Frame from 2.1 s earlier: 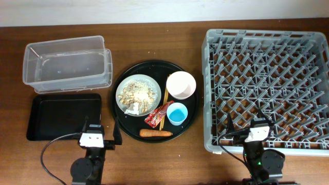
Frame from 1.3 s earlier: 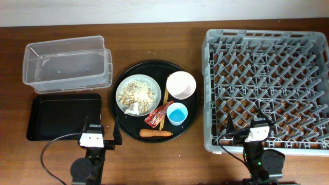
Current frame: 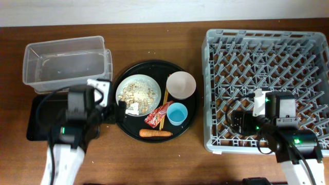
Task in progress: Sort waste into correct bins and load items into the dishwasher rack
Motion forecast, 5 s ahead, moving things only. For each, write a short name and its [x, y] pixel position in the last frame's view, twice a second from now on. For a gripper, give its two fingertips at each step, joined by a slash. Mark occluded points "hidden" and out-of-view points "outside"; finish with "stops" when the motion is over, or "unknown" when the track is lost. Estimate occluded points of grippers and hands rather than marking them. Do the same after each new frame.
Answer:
crumpled white tissue: [133, 108] hidden hidden hidden [87, 67] [91, 61] stops
red snack wrapper: [158, 114] [158, 114] [158, 114] [158, 114] [158, 114] [158, 114] [158, 114] [159, 113] [159, 107] [151, 92] [66, 43]
robot's left gripper: [99, 103]/[125, 106] [122, 109]/[137, 110] [130, 112]/[142, 115] [137, 101]/[137, 101] [73, 55]/[85, 53] [131, 96]/[143, 98] [149, 119]/[161, 124] [153, 121]/[156, 122] [148, 119]/[157, 123] [148, 107]/[148, 107] [76, 62]/[88, 60]

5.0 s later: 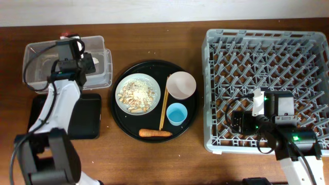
red snack wrapper: [66, 43] hidden [69, 75] stops
blue cup: [177, 114] [177, 114] [177, 114] [172, 97] [182, 88] [188, 91] [193, 95] [200, 93] [206, 90] [230, 90] [302, 102]
robot's left gripper: [77, 61]/[86, 59] [117, 80]/[130, 80] [161, 109]/[172, 114] [159, 90]/[159, 90] [183, 91]/[183, 91] [183, 90]/[183, 90] [182, 89]/[182, 89] [188, 86]/[188, 86] [187, 85]/[188, 85] [144, 91]/[153, 90] [123, 90]/[133, 90]
robot's right gripper: [232, 116]/[259, 116] [232, 116]/[259, 116] [232, 116]/[259, 116] [227, 98]/[253, 99] [197, 108]/[203, 92] [199, 103]/[202, 93] [199, 102]/[204, 92] [198, 102]/[205, 89] [200, 98]/[205, 90] [225, 98]/[236, 95] [298, 112]/[309, 121]

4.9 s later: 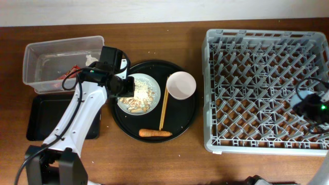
blue cup: [303, 101] [300, 109] [297, 117] [296, 120] stops
pink bowl: [181, 85] [181, 85] [181, 85] [181, 85] [181, 85] [178, 87] [175, 91] [181, 82] [221, 65] [268, 53] [264, 49]
robot's right gripper: [296, 108]/[309, 117] [284, 103]/[302, 122] [219, 81]/[240, 79] [185, 77]/[198, 72] [184, 82]/[196, 78] [183, 89]/[192, 85] [187, 88]/[188, 87] [189, 89]/[189, 89] [259, 47]/[259, 47] [303, 51]/[304, 51] [281, 34]/[296, 38]

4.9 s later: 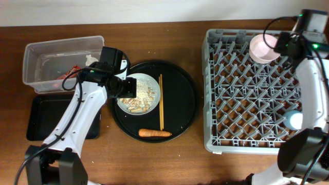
pink bowl: [264, 49] [264, 49] hidden hidden [303, 63] [281, 67] hidden [272, 70] stops
wooden chopstick: [162, 102] [162, 102] [162, 102] [162, 102] [162, 102] [162, 102] [162, 102] [162, 102] [162, 102] [171, 101] [182, 94]
robot's left gripper: [120, 91]/[136, 91] [120, 91]/[136, 91] [120, 92]/[136, 91] [120, 92]/[135, 92] [120, 92]/[136, 92] [120, 92]/[136, 92] [119, 92]/[136, 92] [103, 99]/[125, 95] [97, 101]/[119, 95] stops
robot's right gripper: [281, 39]/[297, 43] [273, 46]/[284, 50] [314, 37]/[314, 37] outside [308, 61]/[310, 61] [279, 70]/[285, 69] [246, 65]/[271, 65] [172, 92]/[188, 87] [161, 108]/[176, 104] [168, 108]/[177, 106] [174, 108]/[174, 108]

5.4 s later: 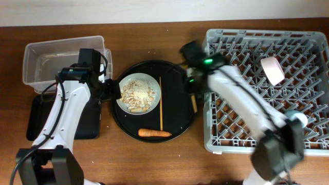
wooden chopstick: [191, 84] [217, 89] [216, 97] stops
wooden chopstick: [161, 103] [161, 103] [161, 103] [164, 104] [193, 94] [216, 88] stops
orange carrot: [155, 133] [155, 133] [155, 133] [155, 133] [155, 133] [155, 133] [155, 133] [155, 133] [156, 130] [156, 126] [155, 127]
robot's left gripper: [97, 101]/[119, 95] [97, 101]/[119, 95] [96, 101]/[119, 95] [96, 101]/[120, 95] [96, 101]/[120, 95] [96, 101]/[120, 95] [102, 101]/[125, 93] [142, 129]/[163, 114] [146, 138]/[164, 121] [150, 131]/[159, 123] [153, 128]/[157, 125]
robot's right gripper: [193, 89]/[193, 89] [215, 95]/[222, 95] [173, 95]/[186, 92] [161, 112]/[166, 110] [175, 103]/[175, 103] [216, 92]/[216, 92] [213, 88]/[231, 88] [241, 86]/[268, 94] stops

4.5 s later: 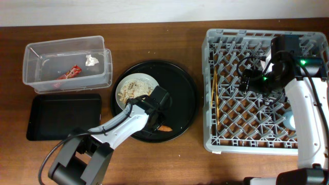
orange carrot: [156, 126] [155, 127] [149, 117] [118, 117] [80, 120] [57, 122] stops
grey plate with food scraps: [138, 94] [138, 94] [138, 95] [138, 95] [138, 95] [138, 95] [138, 95] [138, 95] [137, 97] [134, 100] [130, 103]
round black tray: [155, 101] [155, 101] [155, 101] [155, 101] [155, 101] [155, 101] [155, 101] [155, 101] [154, 104] [152, 107] [149, 108]
robot's left gripper: [150, 131]/[159, 123] [153, 128]/[157, 125] [153, 120]/[157, 118] [76, 111]/[78, 107] [55, 124]/[56, 120] [61, 104]/[72, 92] [150, 86]/[165, 92] [159, 97]/[168, 100] [159, 105]/[161, 106] [154, 110]/[157, 112] [152, 111]/[152, 111]

